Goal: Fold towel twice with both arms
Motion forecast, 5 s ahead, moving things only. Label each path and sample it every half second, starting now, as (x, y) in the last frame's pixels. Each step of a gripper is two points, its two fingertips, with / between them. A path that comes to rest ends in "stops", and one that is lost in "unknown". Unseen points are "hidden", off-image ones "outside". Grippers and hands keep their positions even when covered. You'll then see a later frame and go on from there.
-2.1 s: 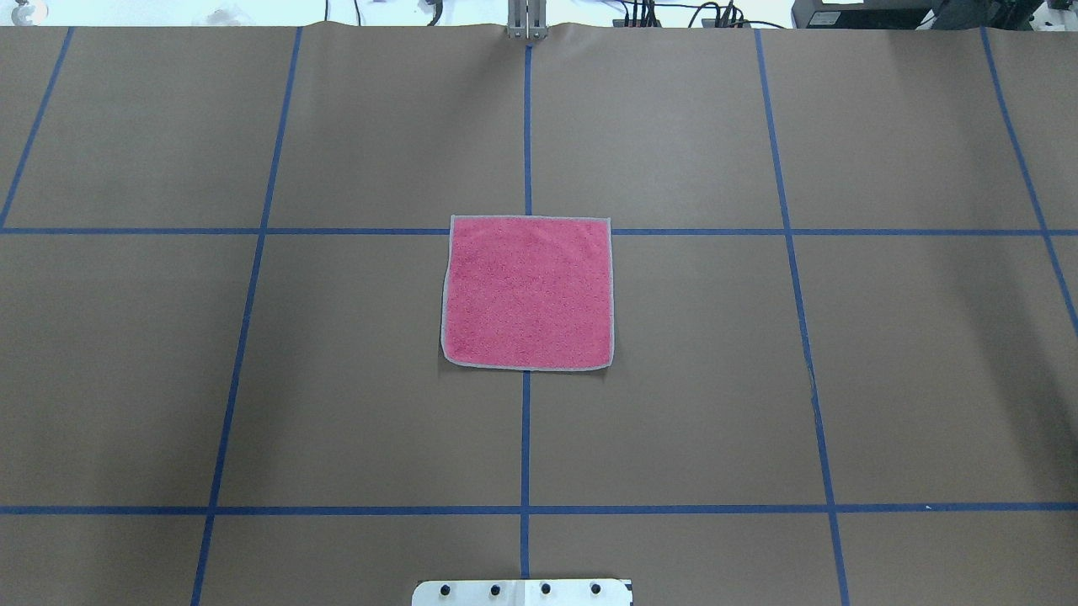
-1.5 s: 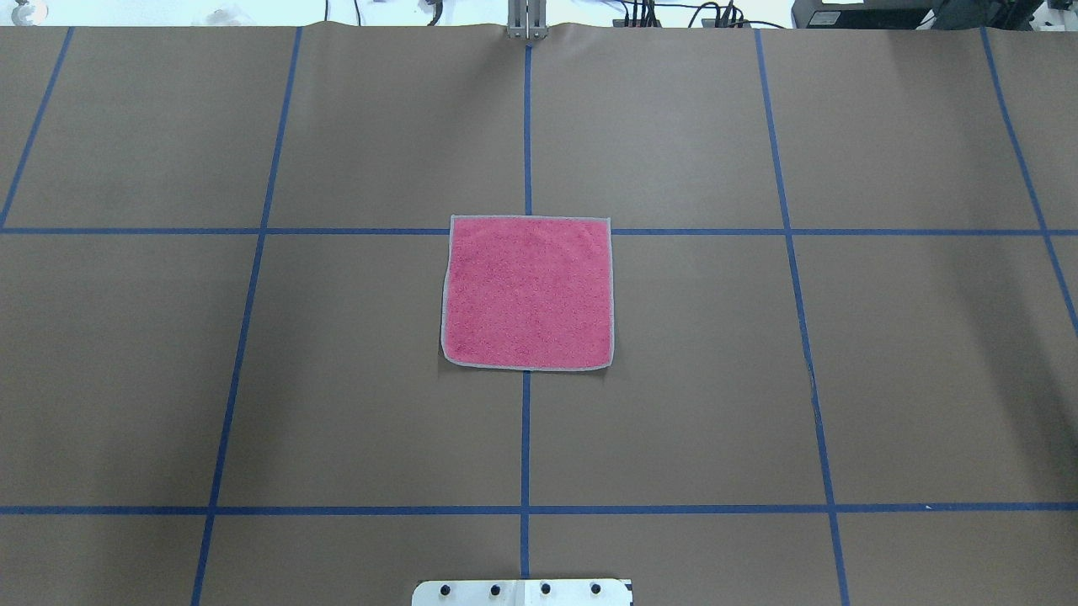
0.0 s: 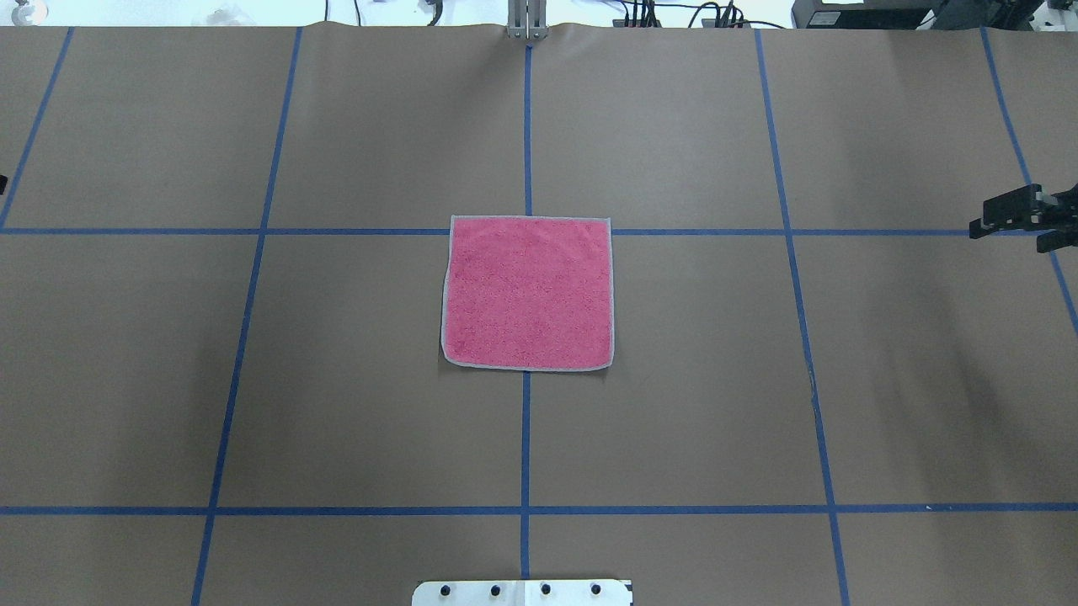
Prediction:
robot's left gripper: outside/(0, 191) (111, 214)/(169, 199) (252, 261)/(308, 231) (359, 312)/(411, 274) (423, 343)/(466, 306) (443, 349)/(470, 326) (437, 352)/(462, 333) (436, 355)/(459, 338) (445, 356)/(453, 351) stops
robot's right gripper: (976, 233)/(1040, 245) (870, 241)/(928, 267) (757, 247)/(809, 286) (669, 259)/(712, 305) (623, 295)/(663, 339) (616, 305)/(659, 348) (617, 306)/(660, 349) (617, 306)/(660, 349) (619, 307)/(663, 351) (619, 340)/(665, 382) (602, 371)/(646, 406)

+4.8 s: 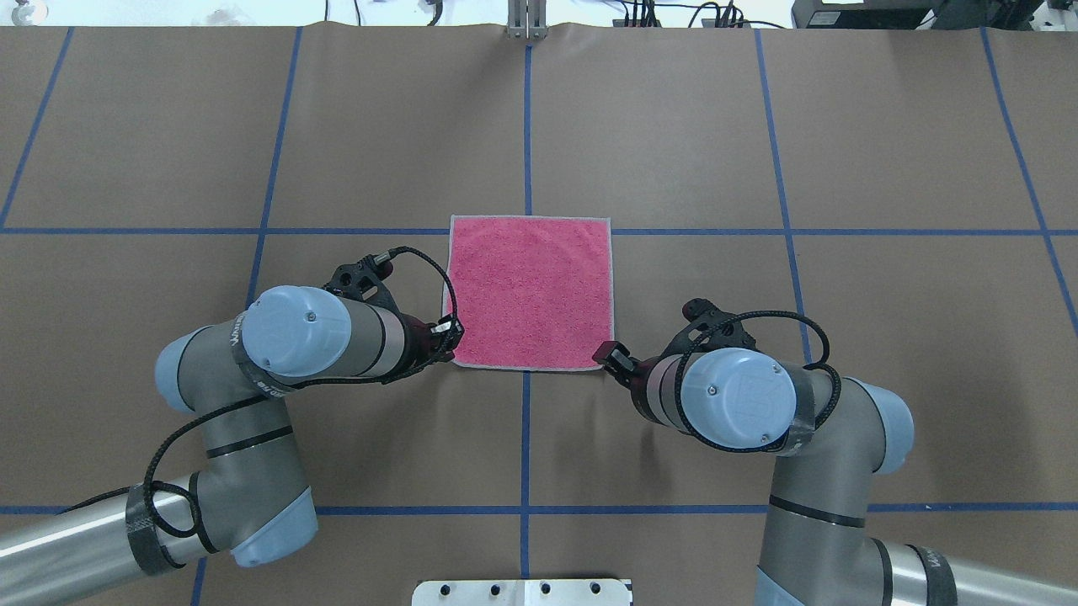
pink and grey towel: (529, 293) (529, 293) (529, 293) (529, 293) (529, 293) (529, 294) (529, 304) (529, 316) (529, 303) stops
robot's left gripper: (450, 354)/(450, 354) (450, 354)/(450, 354) (450, 354)/(450, 354) (450, 354)/(450, 354) (450, 354)/(450, 354) (452, 354)/(452, 354) (454, 359)/(454, 359) (445, 368)/(445, 368) (444, 351)/(444, 351) (461, 314)/(461, 314) (454, 291)/(454, 291)
robot's right gripper: (609, 367)/(655, 406) (594, 370)/(632, 401) (601, 363)/(630, 387) (601, 360)/(626, 381) (604, 366)/(612, 372) (608, 363)/(608, 363) (611, 364)/(611, 364) (610, 379)/(610, 379) (615, 349)/(615, 349) (624, 323)/(624, 323) (627, 311)/(627, 311)

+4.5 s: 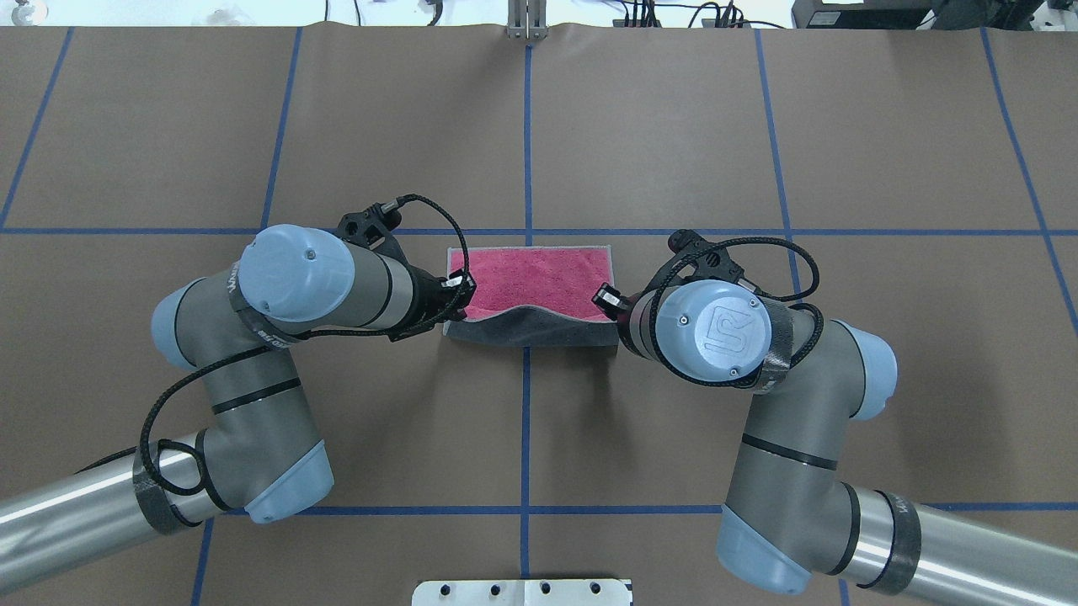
pink and grey towel: (529, 298) (530, 295) (530, 291) (531, 288) (531, 286) (531, 283) (531, 282) (533, 277) (537, 270) stops
robot's left gripper: (461, 312)/(461, 312) (454, 290)/(454, 290) (457, 278)/(457, 278) (455, 267)/(455, 267) (453, 262)/(453, 262) (452, 261)/(452, 261) (454, 252)/(454, 252) (453, 244)/(453, 244) (427, 236)/(458, 215) (425, 233)/(474, 199) (439, 253)/(488, 219)
robot's right gripper: (624, 322)/(624, 322) (627, 310)/(627, 310) (624, 297)/(624, 297) (624, 286)/(624, 286) (629, 277)/(629, 277) (611, 269)/(611, 269) (612, 263)/(612, 263) (615, 259)/(615, 259) (620, 229)/(624, 232) (607, 188)/(648, 217) (652, 174)/(709, 200)

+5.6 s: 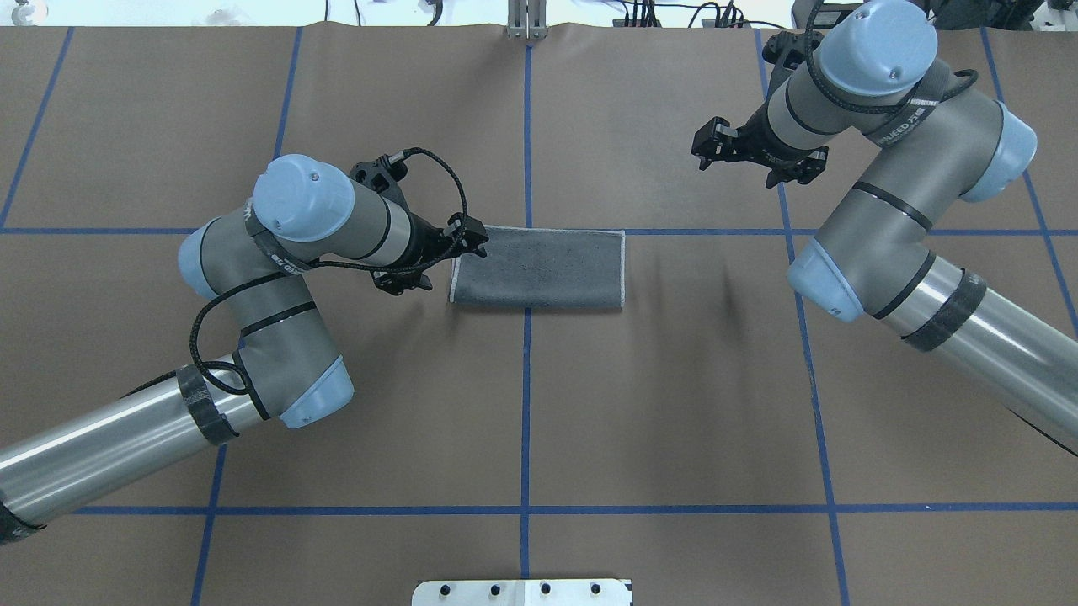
pink and grey towel: (539, 266) (539, 266) (539, 266) (539, 266) (539, 267) (538, 269) (528, 272) (496, 276) (469, 279) (472, 281) (485, 283)
robot's left gripper: (433, 282)/(482, 252) (443, 302)/(487, 276) (451, 302)/(481, 285) (444, 306)/(475, 288) (449, 304)/(470, 292) (457, 300)/(463, 297) (455, 297)/(455, 297) (410, 296)/(411, 296) (379, 293)/(379, 293) (399, 287)/(400, 287) (441, 281)/(441, 280)

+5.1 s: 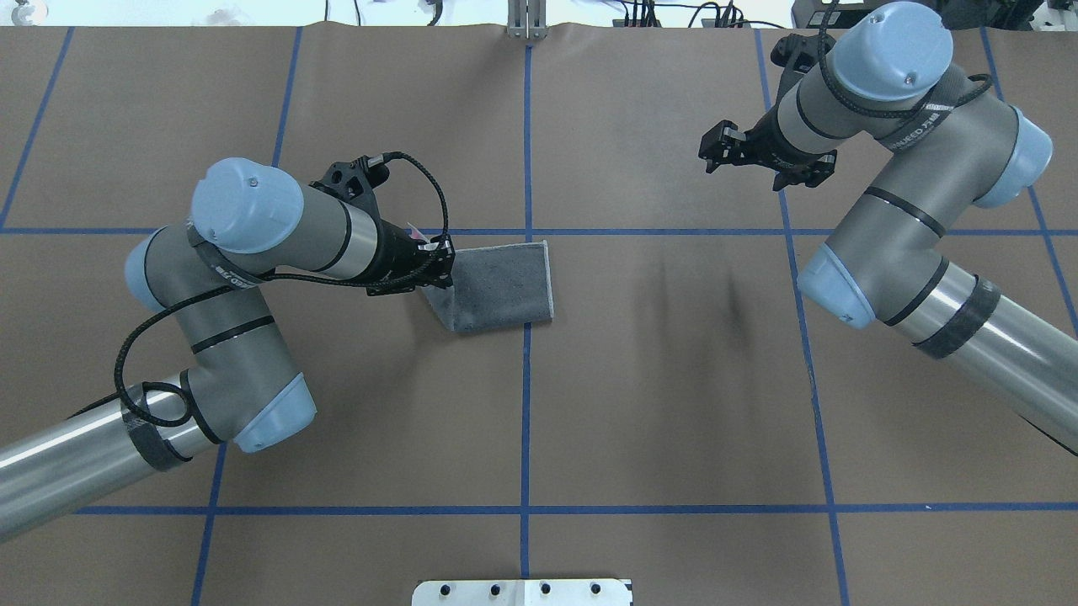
pink and grey towel: (487, 283) (507, 284) (514, 284) (519, 283) stops
robot's left gripper: (448, 281)/(449, 280) (498, 289)/(499, 289) (532, 283)/(532, 282) (545, 277)/(546, 277) (560, 271)/(561, 271) (565, 274)/(575, 270) (536, 273)/(593, 249) (478, 242)/(544, 226) (341, 199)/(416, 209) (155, 160)/(229, 184) outside/(3, 172)
robot's right gripper: (712, 169)/(773, 185) (713, 169)/(775, 185) (714, 169)/(775, 186) (714, 169)/(775, 185) (714, 169)/(775, 186) (713, 169)/(775, 185) (716, 166)/(777, 183) (778, 158)/(842, 170) (911, 166)/(985, 161) outside outside

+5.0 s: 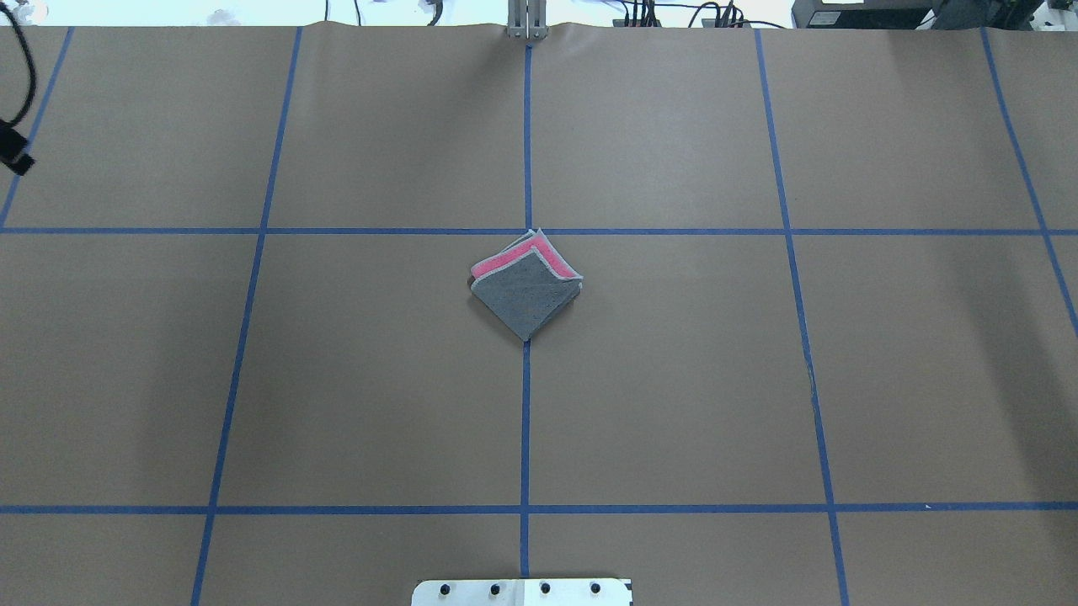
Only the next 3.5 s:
robot's left gripper: outside/(25, 172) outside outside outside outside outside stops

